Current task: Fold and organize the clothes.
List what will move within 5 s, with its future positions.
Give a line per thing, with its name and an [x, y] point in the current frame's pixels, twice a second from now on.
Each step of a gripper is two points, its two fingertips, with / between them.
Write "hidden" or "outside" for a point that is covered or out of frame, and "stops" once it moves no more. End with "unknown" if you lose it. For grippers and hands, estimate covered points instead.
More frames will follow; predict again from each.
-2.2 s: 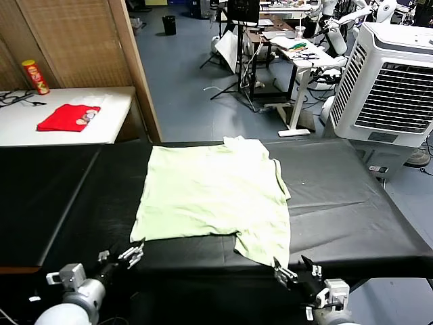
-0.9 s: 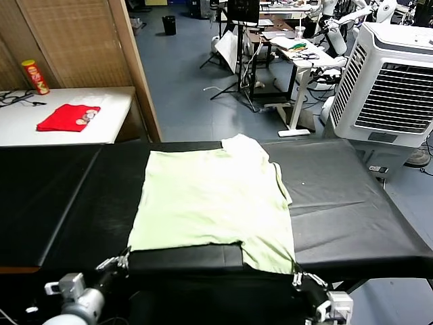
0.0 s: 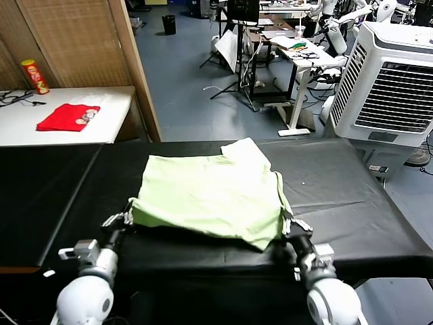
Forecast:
light green shirt: [214, 193] [212, 189] [212, 186] [212, 186] [212, 186] [213, 191] [212, 201] [208, 210] [206, 216] stops
robot's left gripper: [133, 201]/[135, 200] [130, 204]/[132, 204] [128, 204]/[130, 204] [123, 211]/[145, 209] [131, 220]/[152, 219] [133, 222]/[135, 222] [125, 241]/[128, 241] [110, 258]/[124, 260] [112, 212]/[140, 215] [126, 162]/[149, 162] [132, 175]/[153, 174]
robot's right gripper: [279, 200]/[277, 200] [275, 190]/[273, 190] [271, 187]/[269, 188] [289, 201]/[266, 206] [280, 219]/[267, 222] [282, 228]/[280, 228] [282, 247]/[280, 247] [292, 255]/[272, 260] [301, 181]/[273, 187] [285, 143]/[263, 146] [270, 152]/[251, 153]

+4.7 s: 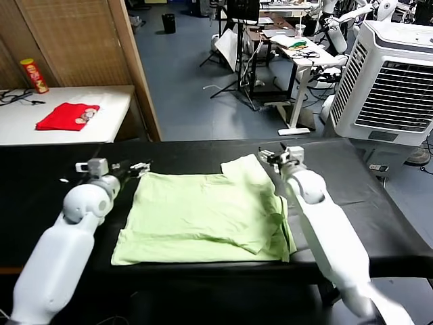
light green shirt: [206, 216] [206, 216] [206, 216] [206, 216] [206, 216] [204, 223] [203, 230] [202, 234] stops
robot's left gripper: [131, 165]/[153, 165] [134, 176]/[154, 175] [143, 177]/[149, 176] [143, 175]/[144, 175] [135, 176]/[137, 176] [123, 195]/[125, 195] [117, 218]/[119, 218] [115, 233]/[118, 233] [110, 238]/[123, 239] [108, 215]/[134, 213] [118, 217]/[136, 213]
robot's right gripper: [276, 146]/[255, 148] [268, 158]/[249, 160] [261, 163]/[250, 164] [257, 154]/[255, 154] [272, 164]/[270, 164] [278, 186]/[276, 187] [277, 203]/[275, 204] [276, 209]/[275, 210] [286, 205]/[272, 210] [286, 185]/[263, 190] [269, 191]/[250, 195]

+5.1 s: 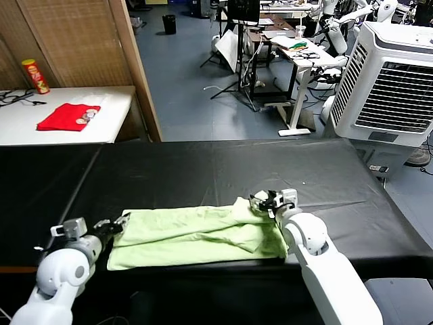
light green shirt: [201, 234] [197, 230] [194, 229] [194, 229] [195, 229] [194, 229] [166, 228] [144, 226] [159, 226] [166, 227] [167, 228]
robot's left gripper: [121, 217]/[134, 214] [126, 217]/[128, 216] [120, 208]/[122, 208] [102, 211]/[127, 208] [107, 233]/[129, 228] [116, 236]/[127, 233] [97, 225]/[101, 225] [64, 207]/[67, 208] [150, 212]/[153, 213] [185, 214]/[188, 214] [185, 214]/[204, 211]
robot's right gripper: [268, 192]/[250, 195] [266, 190]/[264, 190] [269, 194]/[263, 195] [285, 195]/[260, 198] [283, 197]/[258, 201] [281, 197]/[256, 201] [284, 196]/[258, 200] [284, 199]/[258, 202] [292, 203]/[266, 205] [288, 205]/[262, 208] [265, 203]/[240, 209]

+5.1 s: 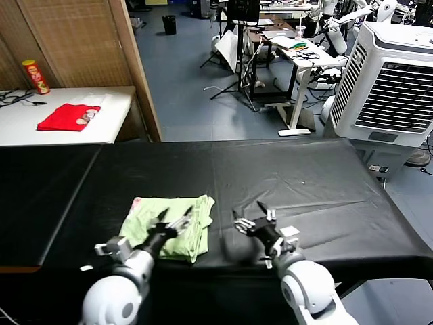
light green shirt: [167, 228] [167, 228] [167, 228] [167, 228] [166, 228] [129, 222] [126, 220] [123, 218] [133, 222] stops
robot's left gripper: [176, 211]/[199, 208] [121, 211]/[148, 209] [121, 211]/[145, 208] [129, 223]/[145, 215] [132, 220]/[134, 219] [101, 213]/[104, 212] [36, 187]/[39, 187] [119, 197]/[122, 198] [166, 203]/[180, 206] [133, 193]/[163, 196] [114, 199]/[145, 199]
robot's right gripper: [256, 203]/[232, 209] [216, 203]/[193, 217] [219, 198]/[197, 212] [234, 190]/[209, 203] [235, 191]/[210, 204] [241, 199]/[216, 211] [238, 208]/[212, 221] [246, 215]/[220, 226] [245, 214]/[220, 224] [194, 220]/[171, 224] [173, 217]/[167, 219]

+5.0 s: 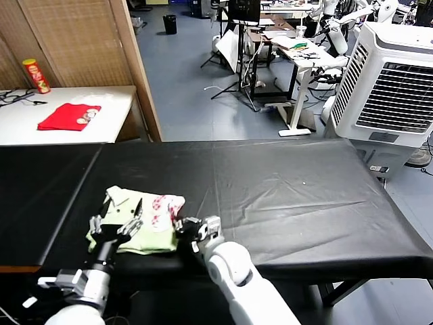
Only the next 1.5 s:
light green shirt: [136, 221] [194, 208] stops
robot's left gripper: [114, 199]/[145, 199] [105, 212]/[136, 211] [107, 236]/[137, 236] [105, 257]/[136, 257]
robot's right gripper: [173, 217]/[167, 219] [222, 197]/[220, 199] [271, 196]/[247, 210] [301, 251]/[270, 254]

